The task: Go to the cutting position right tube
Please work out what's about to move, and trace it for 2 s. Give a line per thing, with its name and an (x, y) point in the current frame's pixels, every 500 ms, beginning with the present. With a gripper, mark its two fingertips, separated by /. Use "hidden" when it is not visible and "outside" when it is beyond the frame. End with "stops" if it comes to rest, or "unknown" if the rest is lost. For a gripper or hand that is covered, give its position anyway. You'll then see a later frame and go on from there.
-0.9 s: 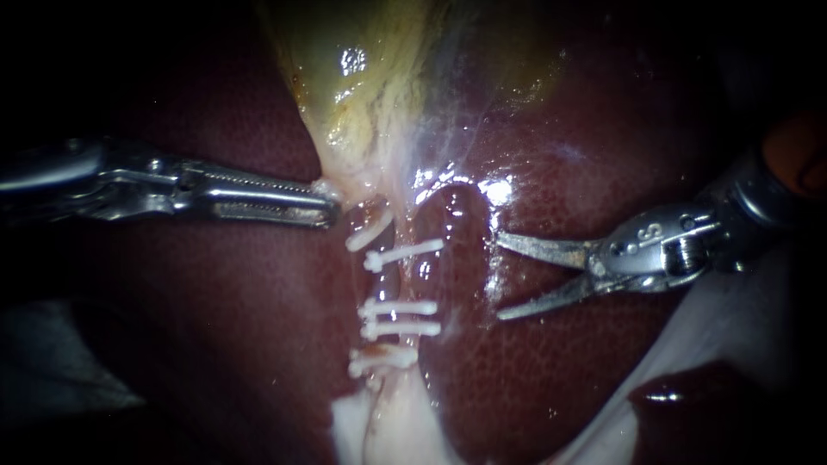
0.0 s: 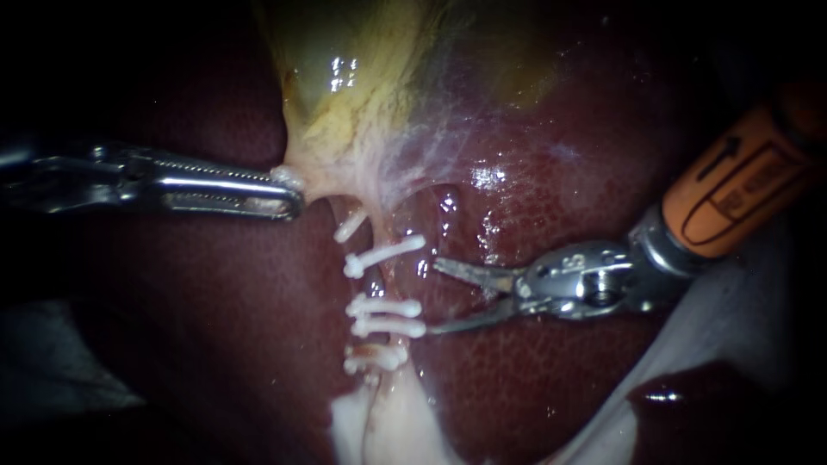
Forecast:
tissue tube with white clips: (389, 280) (388, 280) (385, 280) (377, 281) (368, 282)
right gripper: (435, 264)/(421, 332) (403, 264)/(393, 317) (371, 267)/(361, 316) (333, 268)/(329, 316) (295, 264)/(295, 313)

